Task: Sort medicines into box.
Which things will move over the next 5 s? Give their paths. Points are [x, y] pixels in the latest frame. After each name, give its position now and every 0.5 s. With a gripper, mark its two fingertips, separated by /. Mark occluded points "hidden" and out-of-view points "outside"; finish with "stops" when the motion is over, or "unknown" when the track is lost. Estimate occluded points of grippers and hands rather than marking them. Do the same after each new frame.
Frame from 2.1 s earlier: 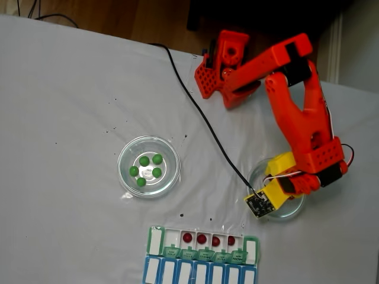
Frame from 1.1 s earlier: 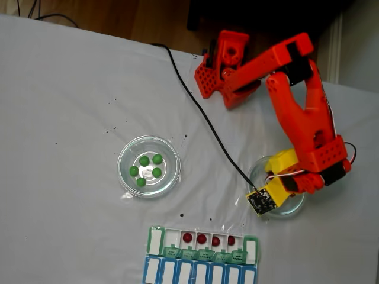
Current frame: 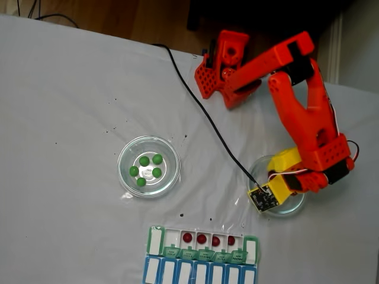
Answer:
robot gripper: [273, 170]/[278, 179] [274, 171]/[278, 180] [278, 172]/[283, 182] [283, 173]/[287, 183] [265, 187]/[268, 196] [235, 204]/[235, 214] [184, 223]/[182, 232] [178, 232]/[177, 242] [176, 235]/[174, 245] stops

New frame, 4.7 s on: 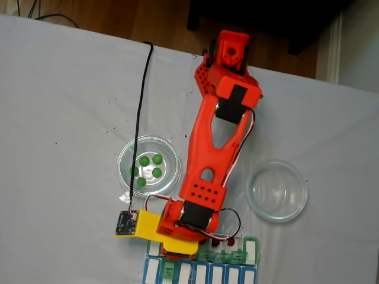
robot gripper: [176, 233]/[174, 246] [176, 233]/[174, 246] [176, 232]/[174, 246] [170, 223]/[167, 237] [161, 212]/[159, 224] [153, 190]/[151, 202] [144, 177]/[141, 190] [146, 168]/[142, 180] [152, 164]/[147, 176] [155, 164]/[150, 176] [156, 166]/[151, 179]

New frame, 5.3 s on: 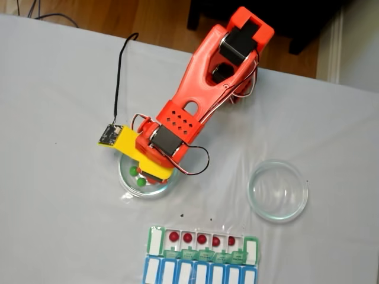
robot gripper: [157, 165]/[152, 179] [157, 165]/[151, 180] [157, 166]/[152, 179] [158, 167]/[153, 178] [158, 168]/[154, 177] [158, 170]/[154, 179] [171, 187]/[168, 197] [236, 217]/[236, 227] [242, 233]/[242, 243] [238, 240]/[237, 249] [237, 239]/[236, 248]

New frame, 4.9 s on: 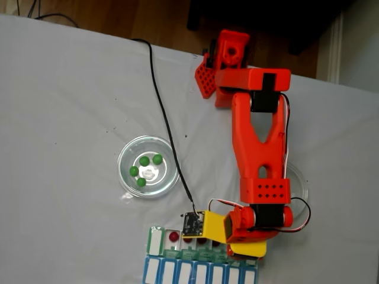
robot gripper: [237, 239]/[236, 248] [236, 238]/[236, 248] [237, 236]/[236, 247] [238, 235]/[237, 247] [235, 233]/[233, 246] [212, 231]/[208, 243] [179, 189]/[174, 202] [158, 168]/[153, 180] [156, 162]/[152, 174] [160, 156]/[157, 168] [156, 156]/[153, 169]

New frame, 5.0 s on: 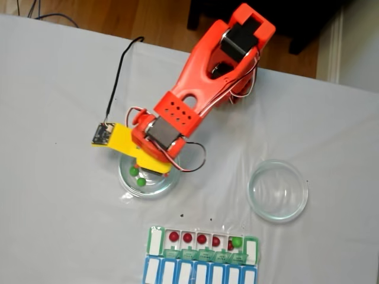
robot gripper: [156, 156]/[153, 169] [152, 152]/[149, 165] [154, 151]/[151, 167] [156, 151]/[152, 172] [156, 151]/[152, 174] [157, 152]/[153, 171] [158, 153]/[155, 167] [159, 154]/[157, 164] [159, 154]/[157, 163] [190, 188]/[188, 198] [219, 218]/[218, 228]

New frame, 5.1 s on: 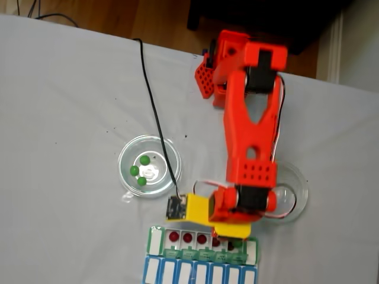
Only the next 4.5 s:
robot gripper: [224, 223]/[223, 233] [223, 239]/[221, 248] [220, 243]/[218, 253] [221, 239]/[218, 255] [213, 218]/[210, 233] [178, 162]/[176, 177] [163, 150]/[163, 164] [153, 147]/[156, 162] [148, 148]/[152, 165] [146, 150]/[153, 169]

